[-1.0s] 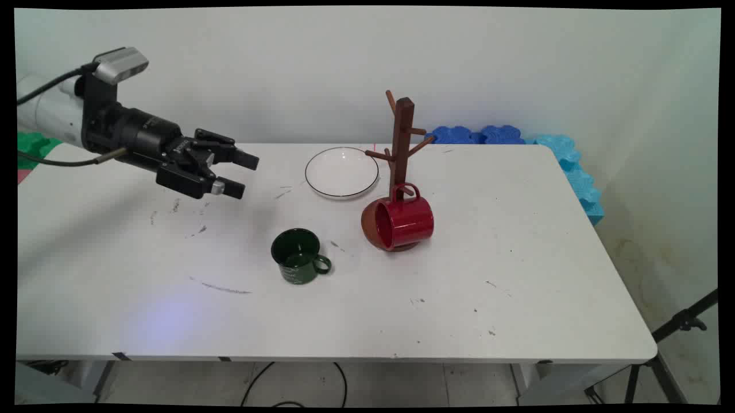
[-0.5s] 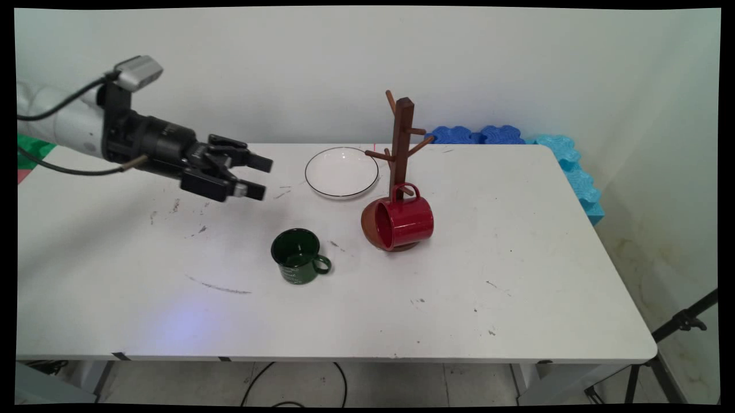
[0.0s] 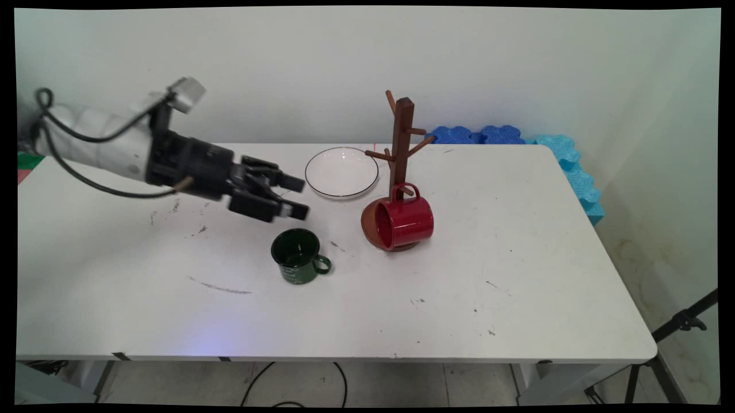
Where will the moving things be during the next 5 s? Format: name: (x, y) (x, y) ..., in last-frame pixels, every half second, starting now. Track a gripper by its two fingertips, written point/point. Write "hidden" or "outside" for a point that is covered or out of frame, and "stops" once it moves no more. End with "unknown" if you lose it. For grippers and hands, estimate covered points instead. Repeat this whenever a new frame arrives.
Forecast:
red mug: (404, 219) (404, 219) (404, 219) (404, 219) (404, 219) (404, 219) (405, 219) (407, 216) (405, 211) (392, 212) (379, 213)
gripper: (308, 213)/(304, 186) (352, 229)/(337, 204) (380, 234)/(358, 211) (399, 238)/(375, 216) (408, 240)/(384, 218) (416, 241)/(392, 219) (413, 236)/(400, 226) (412, 233)/(407, 228) (410, 230)/(405, 225) (394, 233)/(390, 228) (377, 236)/(374, 230)

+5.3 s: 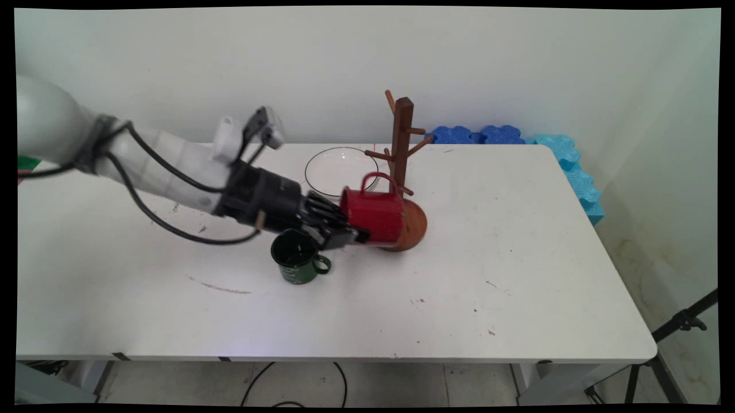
red mug: (372, 213) (342, 189) (312, 164) (288, 157) (279, 162) (282, 172) (288, 182) (292, 191) (295, 200) (298, 208) (301, 212)
gripper: (369, 237)/(366, 232) (334, 211)/(333, 205) (300, 185)/(300, 179) (275, 177)/(277, 171) (267, 182)/(269, 176) (270, 190)/(272, 184) (276, 199)/(277, 194) (280, 208)/(282, 202) (282, 215)/(284, 209) (283, 223)/(285, 217) (285, 227)/(287, 221)

